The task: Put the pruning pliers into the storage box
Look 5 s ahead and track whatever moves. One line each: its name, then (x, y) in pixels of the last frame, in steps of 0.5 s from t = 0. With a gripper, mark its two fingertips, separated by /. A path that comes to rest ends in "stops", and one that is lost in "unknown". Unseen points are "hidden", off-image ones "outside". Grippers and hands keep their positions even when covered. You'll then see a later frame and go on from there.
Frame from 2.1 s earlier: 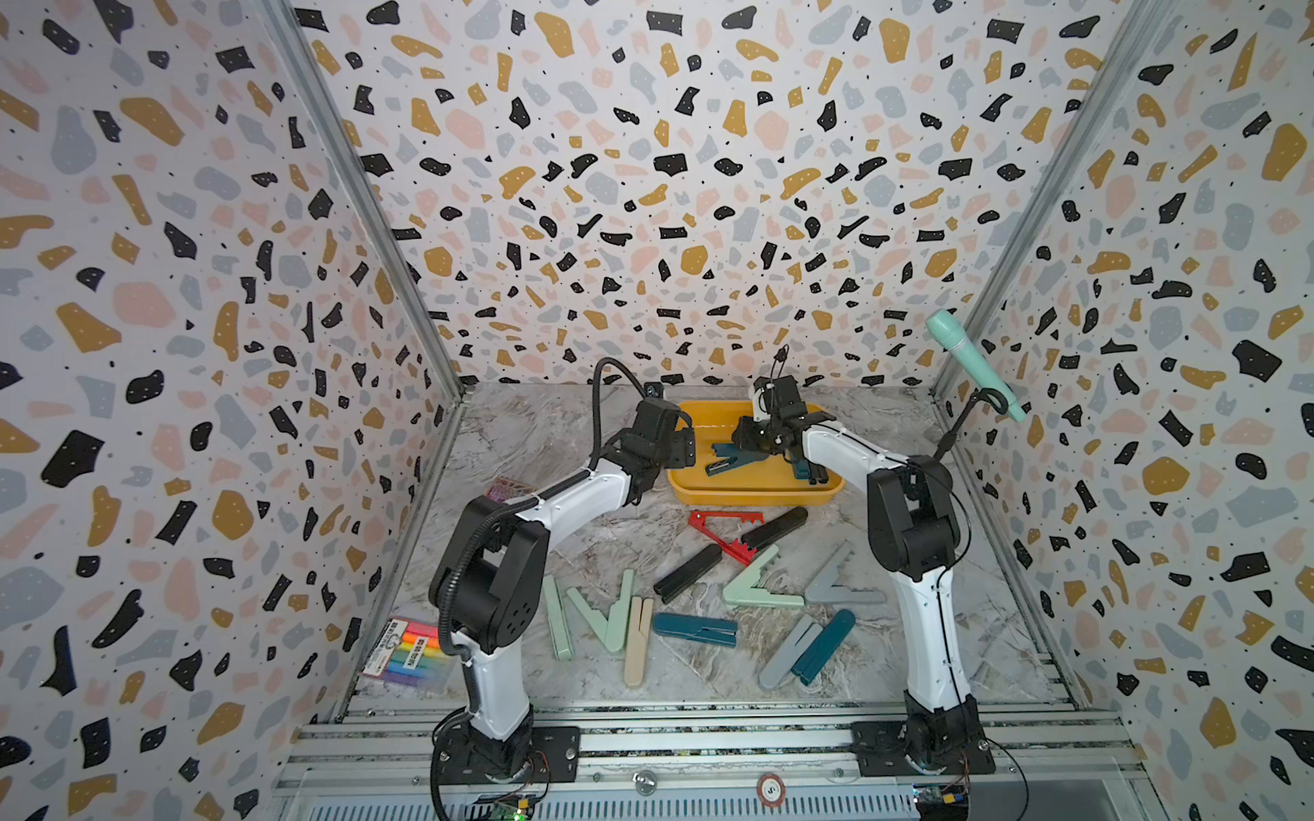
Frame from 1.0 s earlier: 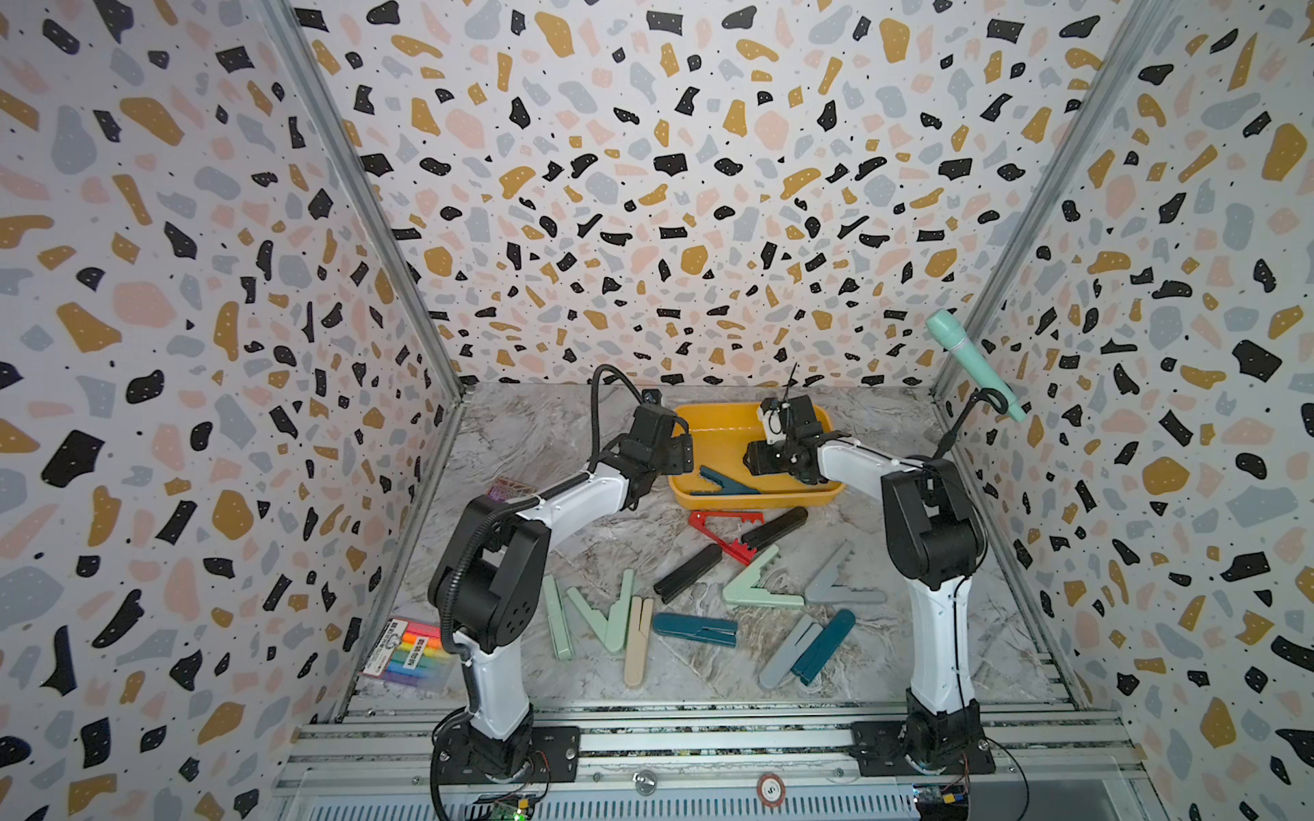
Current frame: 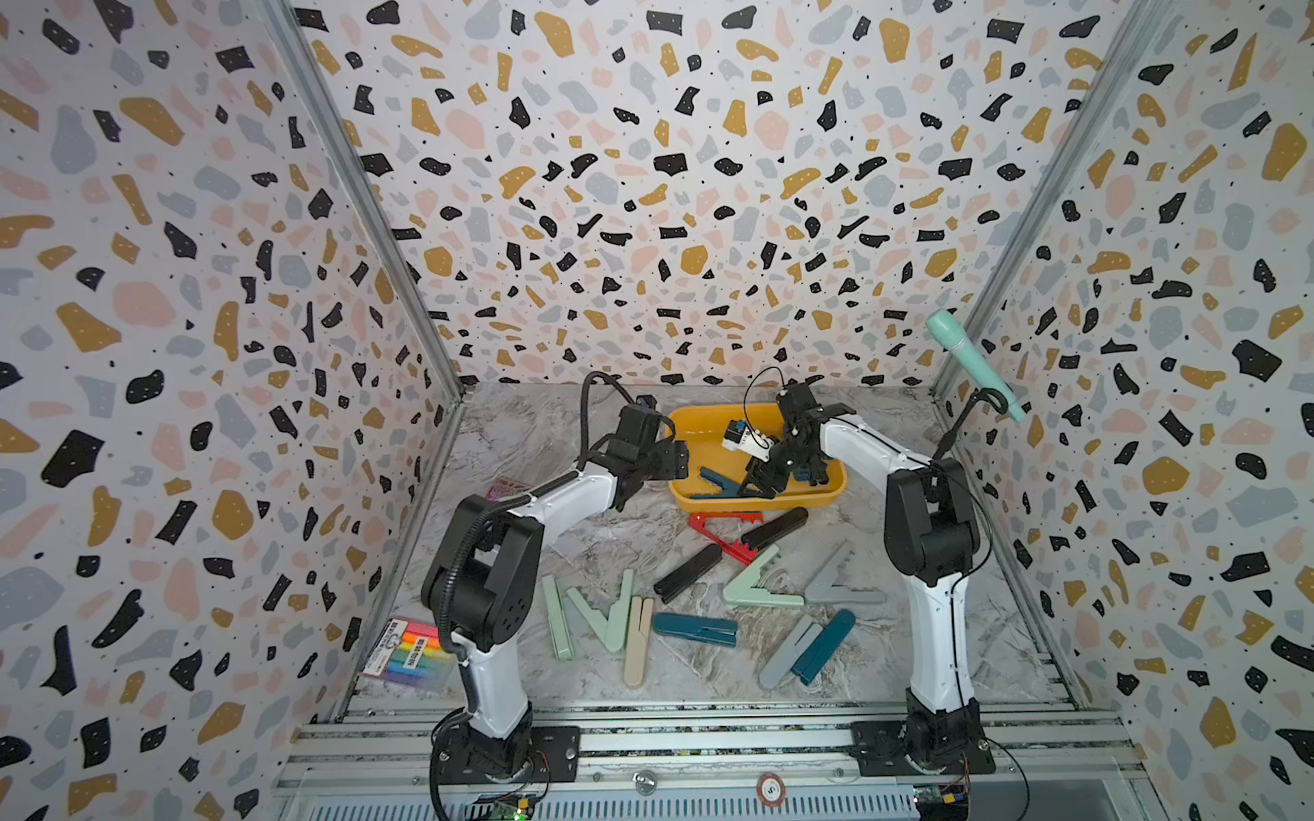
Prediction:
teal pruning pliers: (725, 486) (740, 485) (755, 483) (765, 474) stops
robot's right gripper: (737, 495)/(745, 472) (723, 496)/(731, 476) (743, 473)/(751, 465) (762, 449)/(773, 445) (753, 453)/(778, 448) (748, 459)/(776, 453) (736, 457)/(763, 450) (737, 462)/(763, 448) (745, 484)/(763, 455) (726, 478)/(741, 449) (740, 471)/(749, 460)

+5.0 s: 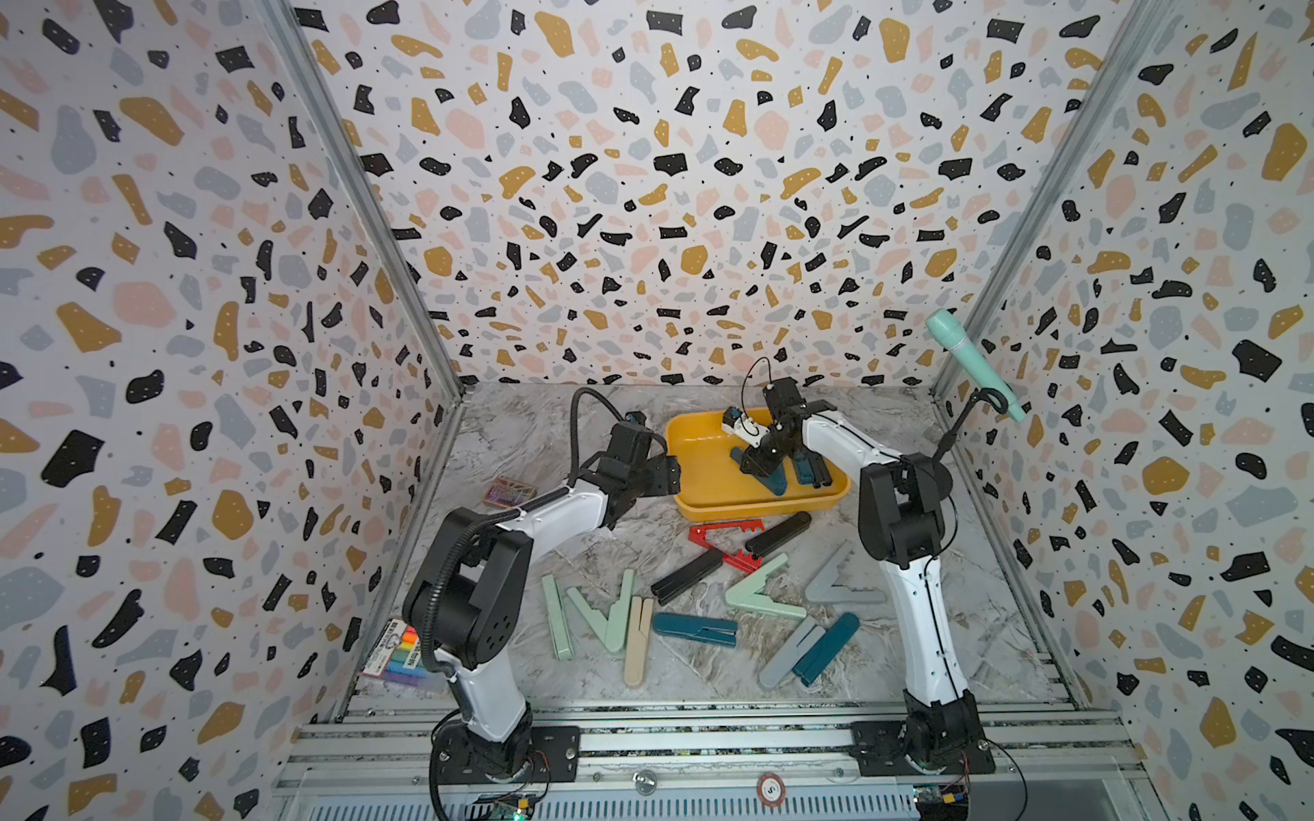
teal pruning pliers: (764, 468) (765, 468) (764, 468) (764, 468) (764, 466) (766, 464) (778, 462) (792, 459) stops
robot's left gripper: (638, 474)/(678, 471) (638, 473)/(678, 470) (640, 472)/(679, 470) (639, 475)/(679, 473) (631, 479)/(673, 476) (613, 477)/(657, 473) (597, 485)/(642, 479) (576, 498)/(624, 491) (571, 501)/(619, 493) (543, 537)/(592, 519) (541, 587)/(580, 565)
robot's right gripper: (740, 471)/(748, 460) (731, 472)/(756, 450) (744, 448)/(780, 432) (745, 478)/(781, 468) (744, 461)/(778, 451) (752, 458)/(763, 454) (761, 454)/(773, 452) (776, 449)/(796, 448) (770, 443)/(795, 443) (773, 410)/(802, 411) (780, 413)/(816, 414)

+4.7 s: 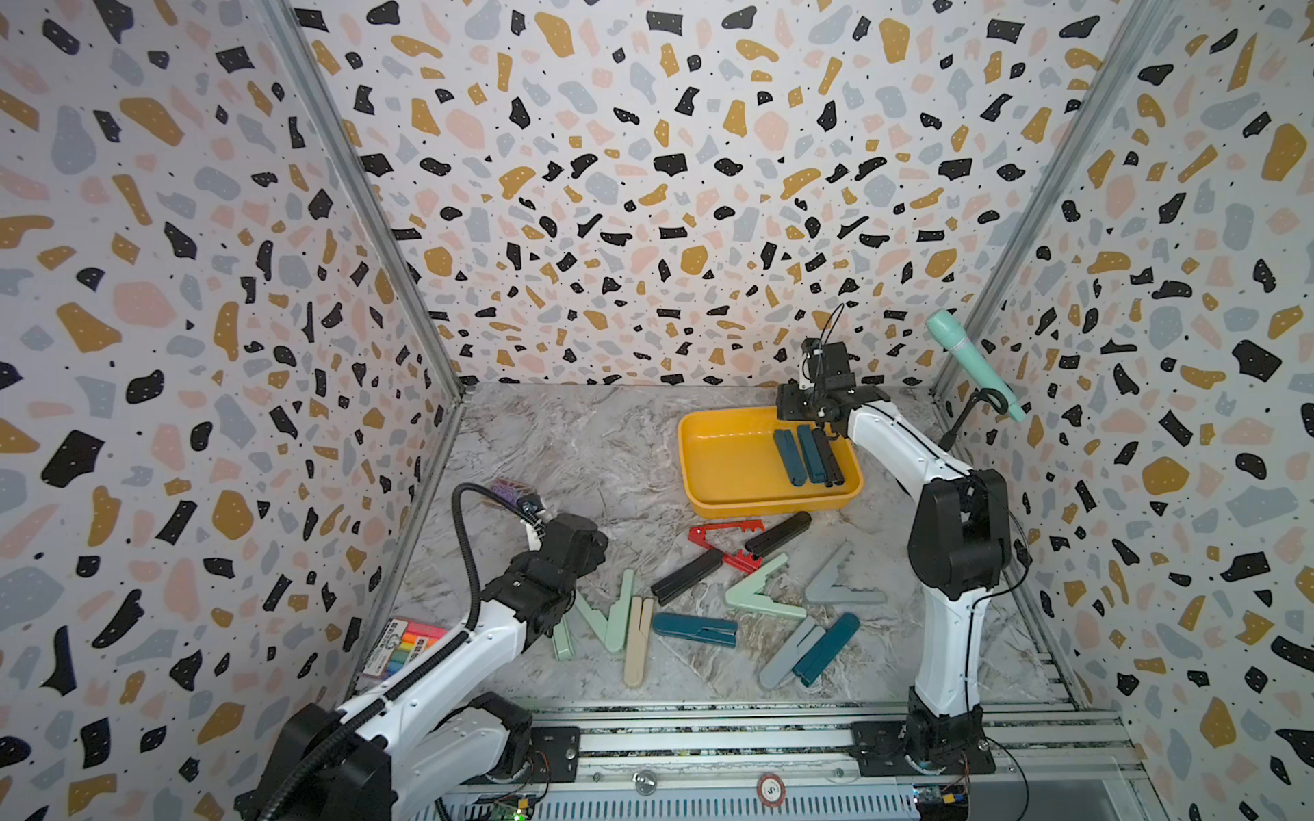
yellow storage box: (770, 460) (770, 460) (770, 460) (770, 460) (770, 460) (770, 460) (770, 460) (770, 460) (750, 458) (725, 457) (709, 456)
teal pruning pliers: (791, 458) (791, 458) (791, 458) (791, 458) (791, 458) (791, 458) (791, 458) (791, 458) (775, 458) (755, 458) (742, 458)
teal pruning pliers: (809, 454) (809, 454) (809, 454) (809, 454) (809, 454) (809, 454) (809, 454) (809, 454) (792, 454) (770, 455) (757, 456)
black pruning pliers: (827, 456) (827, 456) (827, 456) (827, 456) (827, 456) (827, 456) (827, 456) (827, 456) (809, 458) (786, 460) (771, 462)
robot's left gripper: (538, 555)/(583, 533) (538, 594)/(575, 572) (537, 613)/(566, 595) (545, 613)/(562, 603) (546, 620)/(562, 611) (556, 614)/(569, 609) (557, 566)/(569, 560) (665, 430)/(677, 427) (753, 431)/(764, 429) (731, 451)/(742, 449) (714, 450)/(724, 449)
robot's right gripper: (776, 400)/(808, 401) (788, 416)/(825, 418) (813, 411)/(850, 415) (813, 413)/(851, 417) (821, 413)/(859, 418) (843, 409)/(880, 416) (854, 419)/(892, 427) (863, 444)/(898, 454) (840, 453)/(858, 459) (801, 455)/(813, 456) (778, 461)/(789, 460)

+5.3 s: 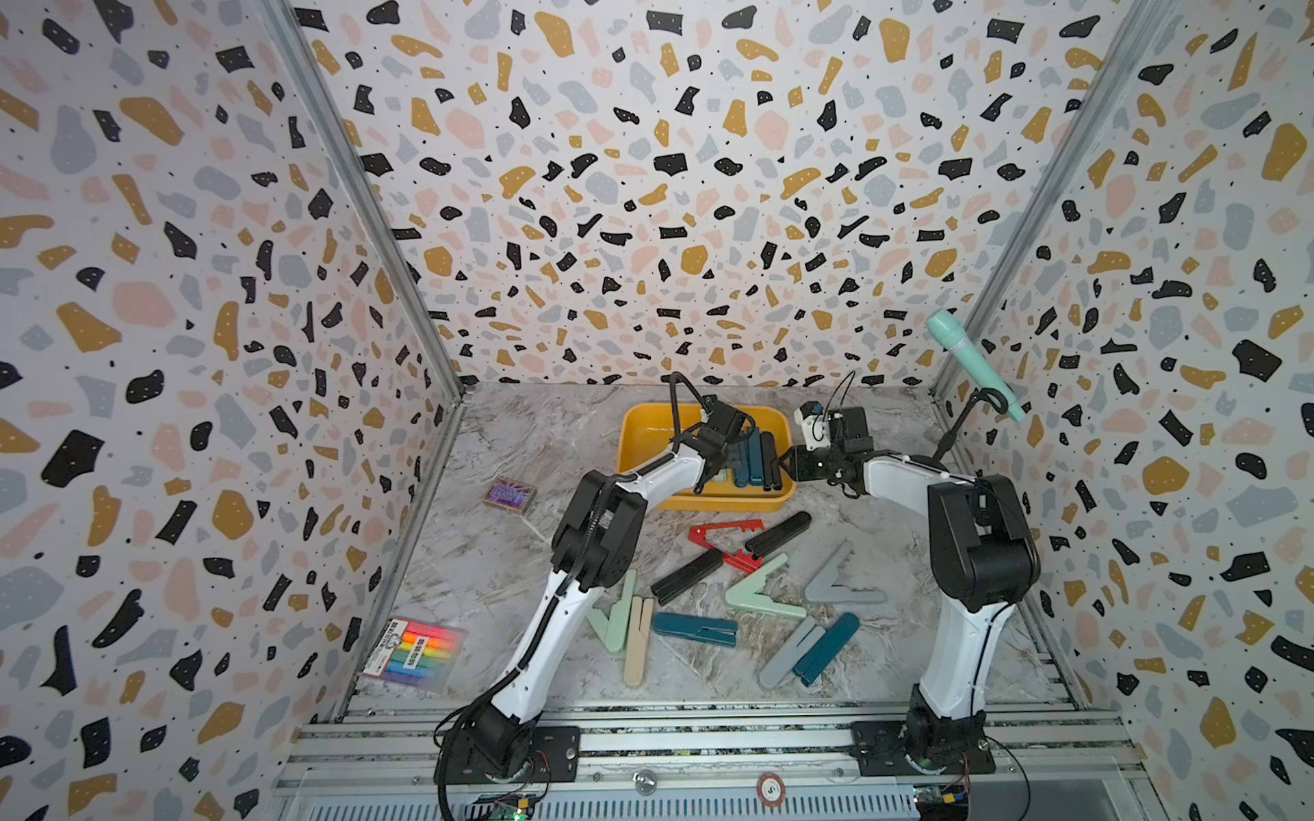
robot's left gripper: (716, 452)/(726, 451) (717, 452)/(732, 451) (719, 453)/(736, 451) (724, 460)/(740, 457) (727, 445)/(749, 440) (707, 423)/(749, 418) (673, 491)/(720, 512) (665, 539)/(705, 570) (654, 554)/(691, 590) (665, 563)/(694, 593) (683, 570)/(700, 589)
robot's right gripper: (778, 461)/(789, 460) (778, 461)/(790, 460) (779, 461)/(791, 460) (780, 462)/(792, 462) (780, 461)/(801, 459) (792, 438)/(818, 433) (807, 446)/(835, 443) stops

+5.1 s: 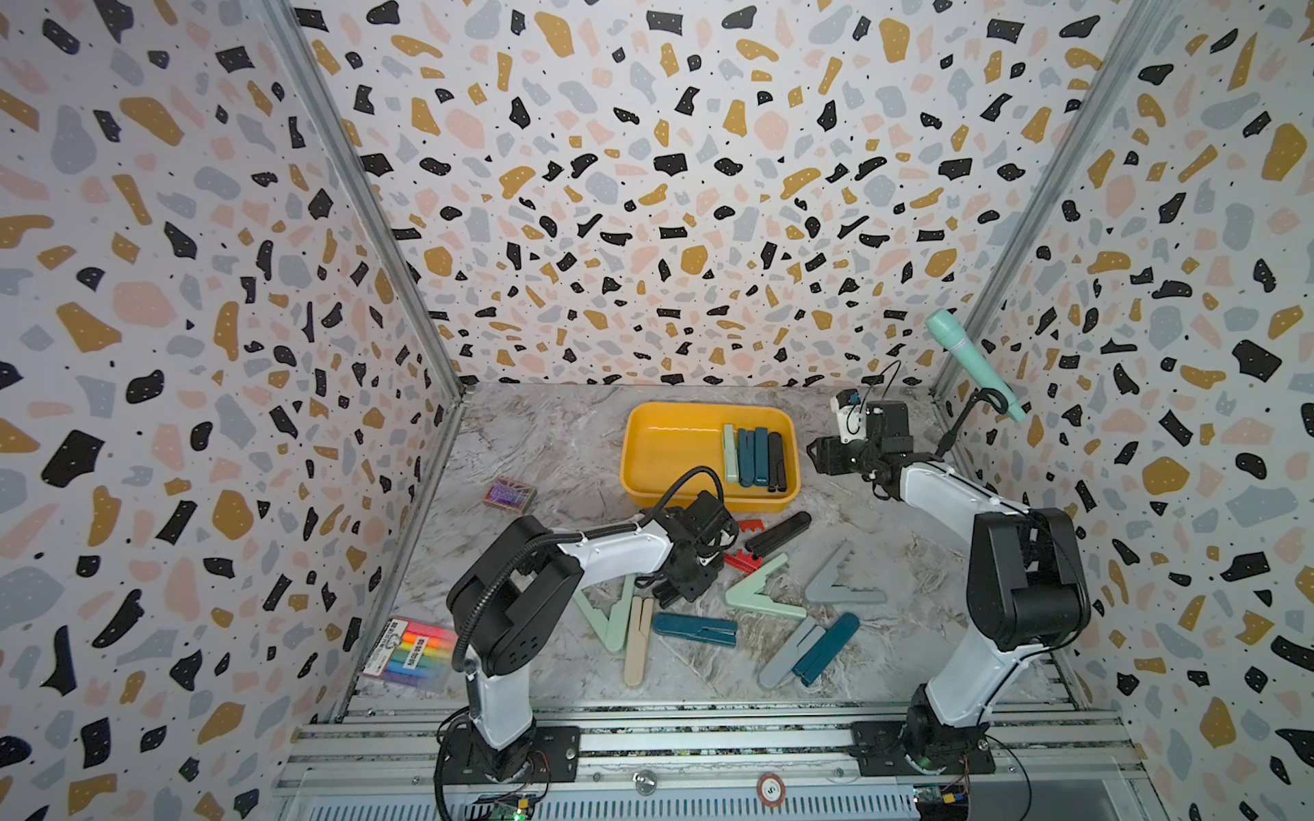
black pruning pliers: (688, 575) (681, 514) (679, 466) (698, 466) (702, 466) (699, 464) (703, 463) (707, 462) stops
robot's left gripper: (684, 571)/(699, 588) (683, 563)/(694, 573) (685, 429)/(699, 433) (699, 464)/(711, 467) (690, 464)/(712, 468) (697, 460)/(706, 461) (700, 457)/(719, 457) (707, 452)/(727, 449) (706, 459)/(724, 455) stops

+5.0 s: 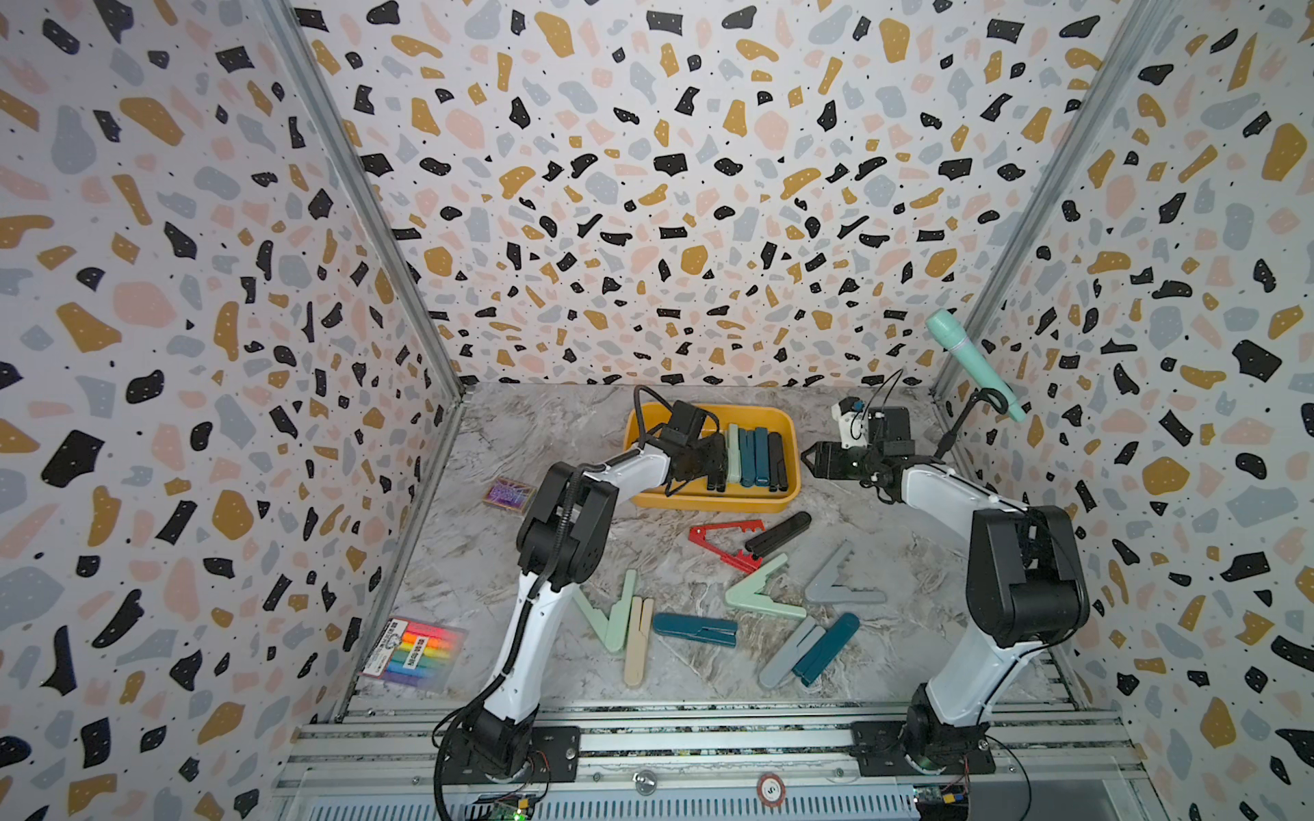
yellow storage box: (710, 456) (710, 456) (710, 456) (710, 456) (710, 456) (712, 456) (722, 456) (731, 457) stops
teal pruning pliers: (745, 458) (745, 458) (745, 458) (745, 458) (745, 458) (747, 458) (756, 457) (765, 456) stops
black pruning pliers: (776, 462) (776, 462) (776, 462) (776, 462) (776, 462) (778, 461) (787, 459) (796, 457) (803, 456) hidden hidden
closed mint green pruning pliers: (731, 454) (731, 454) (731, 454) (731, 454) (731, 454) (733, 454) (742, 454) (752, 455) stops
black pruning pliers: (717, 462) (717, 462) (717, 462) (717, 462) (717, 462) (718, 462) (727, 462) (736, 462) stops
teal pruning pliers: (696, 628) (696, 628) (696, 628) (694, 628) (695, 609) (701, 534) (708, 508) (714, 481) (718, 460) stops
robot's left gripper: (711, 466)/(729, 460) (688, 425)/(733, 419) (572, 434)/(624, 420) (540, 462)/(590, 443) (533, 467)/(584, 448) (577, 465)/(623, 453) (629, 470)/(657, 463) (656, 479)/(681, 471) (652, 481)/(682, 469) stops
robot's right gripper: (801, 456)/(827, 457) (763, 471)/(788, 458) (691, 612)/(700, 576) (688, 651)/(694, 614) (694, 634)/(697, 617) (691, 502)/(702, 492) (691, 453)/(704, 452) (696, 436)/(708, 437) (706, 461)/(723, 461) stops

